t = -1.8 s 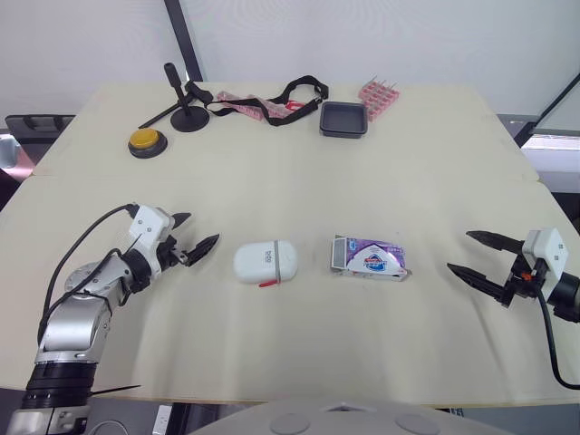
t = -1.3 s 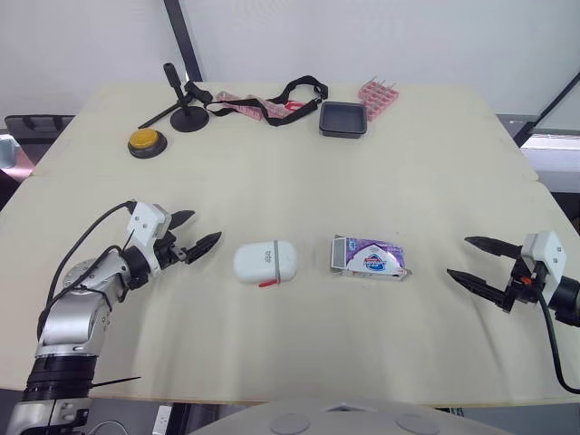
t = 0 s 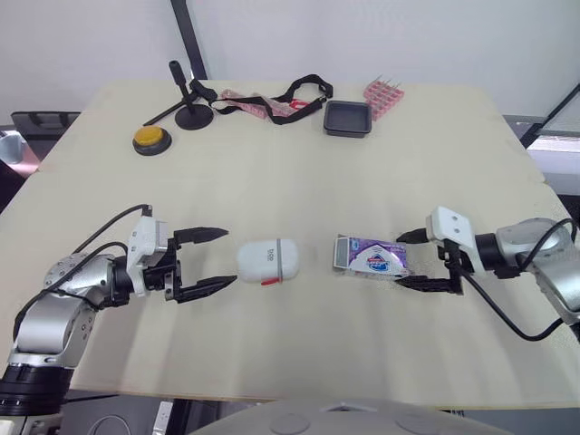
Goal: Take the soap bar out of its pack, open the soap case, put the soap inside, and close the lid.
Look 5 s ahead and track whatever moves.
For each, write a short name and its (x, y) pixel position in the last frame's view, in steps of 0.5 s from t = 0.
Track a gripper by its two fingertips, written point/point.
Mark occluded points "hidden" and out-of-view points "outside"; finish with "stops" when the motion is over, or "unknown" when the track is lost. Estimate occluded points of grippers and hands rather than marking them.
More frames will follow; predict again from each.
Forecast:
purple and white soap carton: (370, 257) (370, 257) (370, 257) (369, 256) (369, 254) (370, 254) (390, 238) (409, 238) (446, 201) (481, 193) (483, 198)
green soap bar: hidden hidden hidden hidden (355, 256) (356, 256) (370, 246) (367, 247) stops
left gripper: (229, 232)/(237, 276) (233, 230)/(243, 274) (232, 233)/(243, 276) (232, 233)/(243, 276) (232, 233)/(243, 276) (232, 233)/(243, 275) (233, 234)/(245, 276) (234, 235)/(245, 278) (235, 236)/(245, 278) (237, 235)/(248, 277) (240, 231)/(251, 273)
right gripper: (396, 240)/(394, 281) (387, 237)/(386, 276) (385, 239)/(384, 281) (387, 242)/(386, 276) (390, 244)/(387, 272) (391, 245)/(389, 270) (413, 225)/(413, 250) (434, 226)/(433, 247) (474, 195)/(464, 218) (497, 201)/(478, 215) (496, 211)/(475, 223)

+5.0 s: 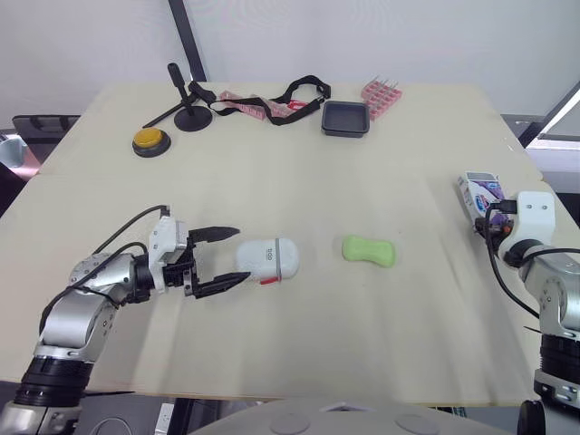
white soap case body: (258, 261) (258, 261) (258, 261) (257, 260) (257, 261) (260, 263) (261, 262) (262, 261) (270, 257) (286, 252) (301, 247)
white soap case lid: (288, 259) (288, 259) (288, 259) (287, 259) (288, 260) (291, 261) (292, 260) (293, 259) (302, 256) (320, 252) (338, 247)
left gripper: (240, 231)/(251, 273) (241, 220)/(254, 261) (242, 222)/(253, 265) (248, 228)/(254, 271) (255, 237)/(257, 280) (262, 242)/(262, 286) (264, 241)/(264, 284) (265, 240)/(266, 284) (274, 237)/(276, 279) (291, 230)/(292, 275) (309, 223)/(308, 271)
right gripper: (496, 211)/(475, 223) (498, 208)/(465, 225) (517, 184)/(477, 200) (444, 225)/(425, 260) (391, 256)/(387, 304) (388, 256)/(384, 303) (387, 256)/(383, 303) (390, 255)/(384, 300) (385, 252)/(380, 290) (360, 250)/(360, 273) (335, 249)/(339, 256)

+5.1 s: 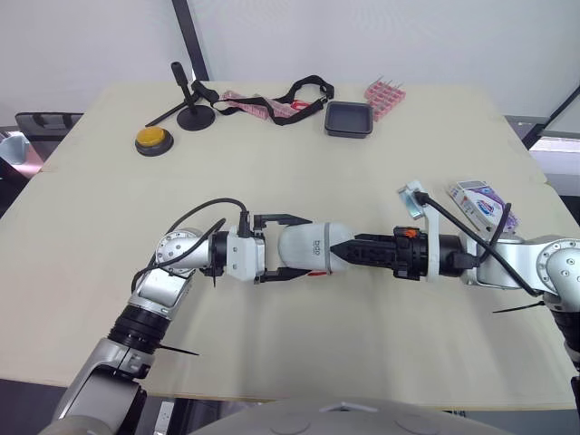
white soap case body: (304, 247) (303, 242) (305, 240) (299, 253) (300, 253) (300, 252) (296, 248) (275, 238) (293, 236) (282, 236) (259, 234)
white soap case lid: (342, 247) (339, 242) (345, 242) (391, 240) (427, 241) (446, 244) stops
grey ribbed soap tray: hidden hidden hidden (308, 253) (308, 253) (307, 252) (304, 248) (280, 240) (306, 241) (316, 243) (314, 245)
left gripper: (313, 222)/(311, 270) (310, 217)/(309, 266) (309, 215)/(314, 264) (303, 229)/(304, 277) (303, 230)/(304, 277) (303, 229)/(304, 276) (298, 227)/(302, 272) (275, 220)/(276, 259) (295, 218)/(289, 255) (285, 218)/(279, 255) (264, 214)/(257, 250)
right gripper: (330, 248)/(334, 253) (331, 242)/(334, 248) (338, 240)/(342, 247) (384, 238)/(388, 245) (427, 234)/(425, 251) (449, 231)/(445, 256) (447, 211)/(436, 247) (392, 252)/(386, 299) (399, 270)/(389, 317) (400, 269)/(390, 315) (404, 269)/(393, 314)

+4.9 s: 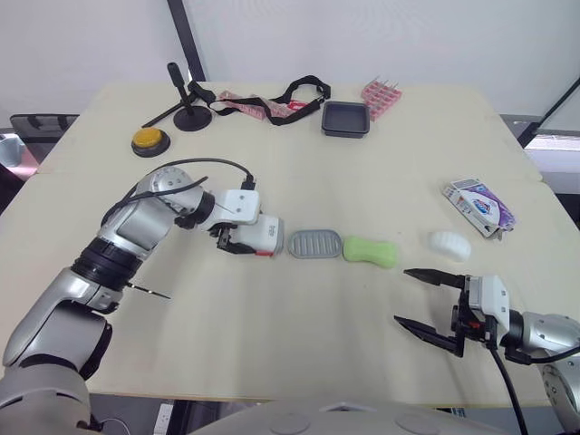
green soap bar: (369, 251) (369, 251) (369, 251) (369, 251) (369, 251) (369, 251) (369, 251) (366, 251) (346, 247) (325, 243) (309, 240)
left gripper: (264, 216)/(256, 251) (265, 208)/(259, 247) (266, 200)/(261, 243) (260, 241)/(264, 288) (256, 275)/(265, 326) (256, 288)/(262, 341) (257, 281)/(263, 336) (258, 256)/(267, 306) (256, 248)/(269, 294) (254, 240)/(270, 282) (253, 233)/(271, 273)
right gripper: (403, 271)/(393, 316) (406, 262)/(394, 304) (408, 253)/(394, 293) (380, 230)/(373, 269) (362, 233)/(358, 272) (361, 233)/(358, 272) (361, 233)/(358, 271) (359, 238)/(355, 264) (340, 235)/(336, 260) (321, 231)/(317, 255) (306, 228)/(302, 252)

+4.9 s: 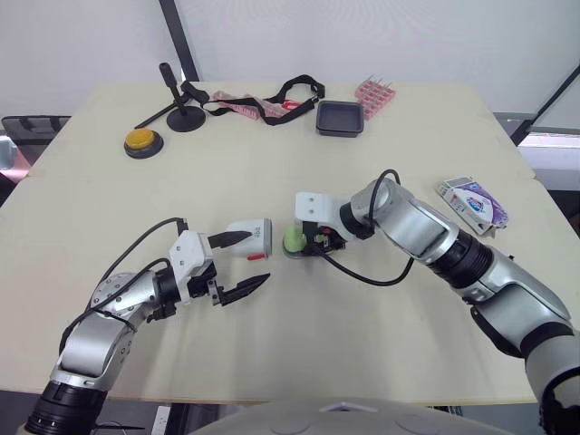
white soap case body: (251, 238) (251, 238) (251, 238) (253, 237) (254, 235) (256, 237) (257, 242) (258, 244) (258, 244) (255, 252) (254, 258)
left gripper: (253, 233)/(271, 273) (254, 232)/(272, 272) (244, 219)/(257, 260) (246, 215)/(247, 254) (253, 216)/(249, 255) (257, 218)/(252, 258) (261, 221)/(255, 262) (265, 223)/(257, 264) (265, 224)/(257, 264) (261, 232)/(254, 273) (260, 238)/(253, 279)
right gripper: (305, 228)/(302, 252) (308, 224)/(304, 253) (328, 230)/(323, 270) (353, 251)/(345, 297) (365, 256)/(354, 301) (367, 255)/(354, 298) (367, 257)/(353, 300) (367, 258)/(354, 302) (368, 260)/(355, 304) (332, 233)/(327, 275) (308, 221)/(308, 260)

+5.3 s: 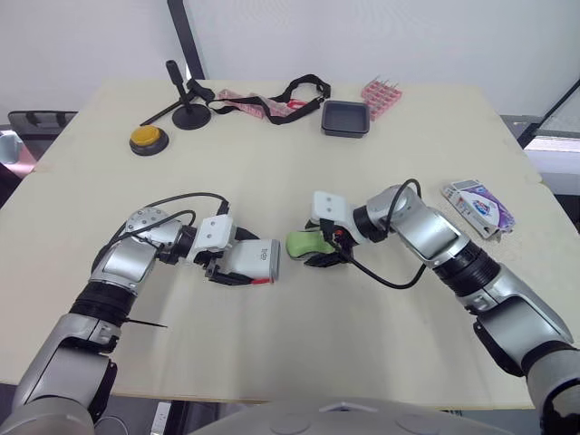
green soap bar: (311, 242) (311, 240) (318, 242) (325, 248) (323, 251) (326, 253) (328, 254) (329, 256) (329, 256) (317, 255) (301, 254)
white soap case body: (254, 259) (254, 259) (260, 254) (272, 248) (277, 250) (279, 251) (281, 253) stops
grey ribbed soap tray: (312, 245) (311, 242) (317, 246) (324, 252) (322, 254) (324, 256) (325, 258) (326, 259) (326, 259) (315, 258) (301, 256)
left gripper: (260, 239)/(254, 280) (260, 239)/(254, 280) (265, 234)/(260, 275) (276, 228)/(273, 268) (282, 230)/(278, 271) (284, 231)/(280, 272) (287, 232)/(282, 273) stops
right gripper: (304, 227)/(304, 263) (305, 227)/(304, 256) (312, 229)/(311, 259) (321, 234)/(321, 265) (321, 234)/(322, 265) (330, 228)/(330, 262) (338, 221)/(337, 259) (348, 227)/(346, 258) (359, 252)/(358, 261) (348, 254)/(347, 258) (332, 251)/(331, 255)

